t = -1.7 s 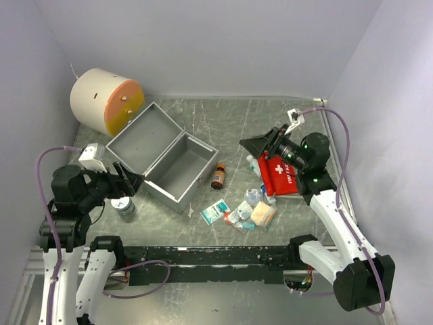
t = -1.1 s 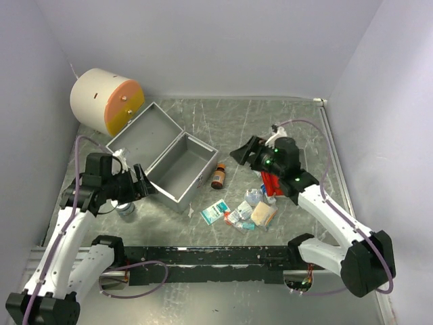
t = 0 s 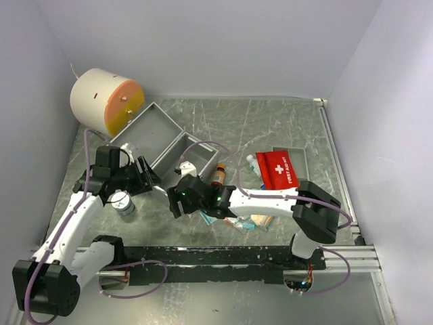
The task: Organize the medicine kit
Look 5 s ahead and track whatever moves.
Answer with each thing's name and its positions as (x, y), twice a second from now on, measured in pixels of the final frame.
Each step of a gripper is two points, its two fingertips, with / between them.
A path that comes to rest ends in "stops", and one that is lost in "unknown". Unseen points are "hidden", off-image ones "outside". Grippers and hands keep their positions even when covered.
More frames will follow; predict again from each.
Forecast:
grey metal case with hinged lid: (163, 157) (161, 140) (160, 130) stops
red first aid pouch: (278, 173) (278, 173) (278, 173) (278, 173) (278, 173) (278, 173) (276, 166) (250, 151) (216, 162) (202, 169) (198, 169)
robot's left gripper: (151, 188)/(163, 182) (137, 169)/(151, 164) (121, 158)/(138, 152) (118, 151)/(139, 148) (124, 138)/(145, 135) (136, 142)/(155, 140) (143, 142)/(160, 142) (173, 149)/(186, 149) (182, 157)/(195, 156) (177, 170)/(191, 167) (180, 173)/(191, 170)
robot's right gripper: (171, 208)/(188, 199) (173, 184)/(184, 182) (172, 171)/(184, 170) (191, 154)/(208, 154) (259, 159)/(272, 159) (270, 171)/(277, 171) (274, 166)/(275, 166) (253, 149)/(254, 149) (215, 158)/(216, 159) (202, 168)/(203, 168) (202, 168)/(203, 168)

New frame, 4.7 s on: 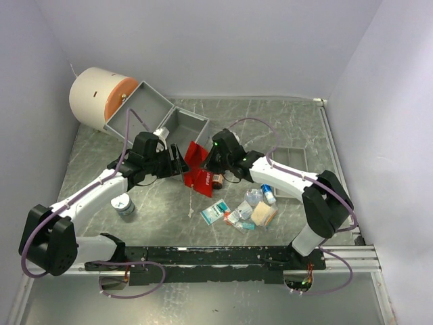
red first aid pouch: (199, 169) (197, 169) (192, 170) (193, 172) (188, 171) (187, 172) (188, 177) stops
beige packet: (263, 215) (263, 215) (263, 215) (263, 215) (263, 215) (263, 215) (263, 215) (262, 215) (262, 216) (260, 212) (256, 204)
robot's left gripper: (177, 172)/(190, 170) (182, 172)/(190, 169) (181, 169)/(181, 169) (179, 168)/(179, 168) (179, 168)/(179, 168) (181, 170)/(181, 170) (182, 176)/(182, 176) stops
robot's right gripper: (200, 167)/(201, 167) (200, 167)/(201, 167) (199, 167)/(200, 168) (212, 171)/(217, 172) (199, 158)/(219, 159) (241, 182)/(257, 187) (269, 204)/(281, 213) (259, 202)/(274, 211) (256, 204)/(272, 212) (260, 203)/(264, 206) (258, 195)/(259, 195)

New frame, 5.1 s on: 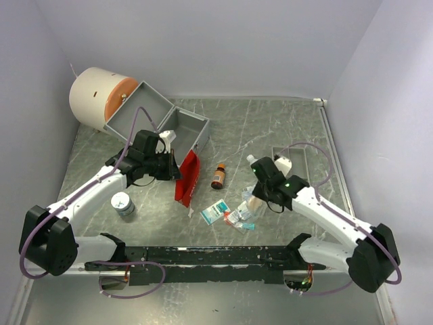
red first aid pouch: (187, 178) (190, 172) (192, 167) (192, 170) (193, 170) (193, 171) (192, 173) stops
beige packet: (255, 202) (233, 176) (205, 165) (195, 162) (194, 162) (194, 165) (193, 169) (193, 173) (193, 176) hidden hidden
robot's left gripper: (182, 177)/(182, 177) (185, 170)/(185, 170) (187, 166)/(187, 166) (188, 168)/(188, 168) (188, 168)/(188, 168) (189, 169)/(189, 169) (189, 169)/(189, 169) stops
robot's right gripper: (257, 192)/(257, 192) (235, 167)/(236, 167) (200, 154)/(201, 154) (193, 152)/(194, 152) (195, 151)/(196, 151) (193, 149)/(197, 150) (195, 161)/(200, 162) (191, 166)/(197, 167) (192, 173)/(195, 173) (190, 178)/(191, 179) (194, 165)/(203, 167)

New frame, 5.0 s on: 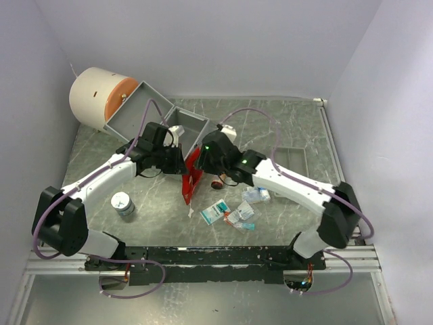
clear bluish packet with tape roll: (251, 195) hidden hidden (251, 195) (250, 194) (249, 193) (237, 186) (221, 178) (206, 170) (196, 165) (194, 168)
robot's left gripper: (188, 173)/(188, 173) (183, 172)/(183, 172) (182, 179)/(182, 179) (183, 178)/(183, 178) (183, 179)/(183, 179) (184, 179)/(184, 179) (184, 179)/(184, 179) (185, 176)/(185, 176) (190, 172)/(190, 172) stops
robot's right gripper: (196, 163)/(205, 166) (226, 188)/(239, 190) (244, 198)/(258, 203) (245, 192)/(255, 193) (242, 193)/(249, 192) (244, 189)/(245, 189) (241, 173)/(242, 173) (227, 163)/(228, 164) (206, 163)/(207, 163) (196, 160)/(197, 160) (193, 163)/(194, 164)

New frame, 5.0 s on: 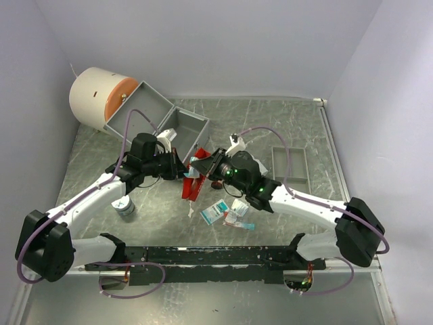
clear bluish packet with tape roll: (194, 168) (194, 168) (196, 174) (197, 178) (198, 181) (198, 181) hidden hidden hidden hidden hidden
robot's right gripper: (193, 163)/(194, 164) (194, 163)/(195, 163) (192, 165)/(198, 167) (193, 168)/(200, 170) (197, 168)/(205, 170) (193, 171)/(198, 172) (199, 178)/(204, 178) (203, 173)/(204, 173) (202, 163)/(203, 163) (198, 166)/(203, 167) (207, 162)/(215, 163)

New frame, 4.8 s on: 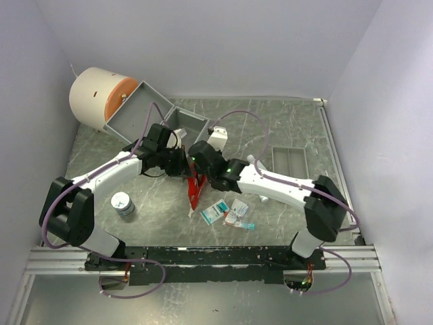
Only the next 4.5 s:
red first aid pouch: (196, 181) (196, 180) (196, 179) (196, 179) (196, 179) (198, 177) (201, 176) (204, 176) (206, 176) (206, 179)
clear bag of white wipes: (237, 211) (237, 211) (237, 211) (236, 211) (238, 209) (247, 201) (246, 184) (232, 170) (221, 162) hidden
robot's left gripper: (193, 176)/(193, 176) (193, 176)/(193, 176) (192, 176)/(192, 176) (192, 176)/(192, 176) (192, 176)/(192, 176) (195, 175)/(195, 175) (198, 173)/(198, 173) (202, 172)/(202, 172) (202, 175)/(202, 175) (202, 175)/(202, 175)
robot's right gripper: (196, 159)/(203, 160) (226, 184)/(234, 185) (237, 205)/(248, 207) (243, 210)/(251, 214) (246, 210)/(247, 211) (251, 188)/(252, 188) (247, 173)/(248, 174) (235, 159)/(236, 159) (217, 148)/(218, 149) (210, 153)/(211, 153)

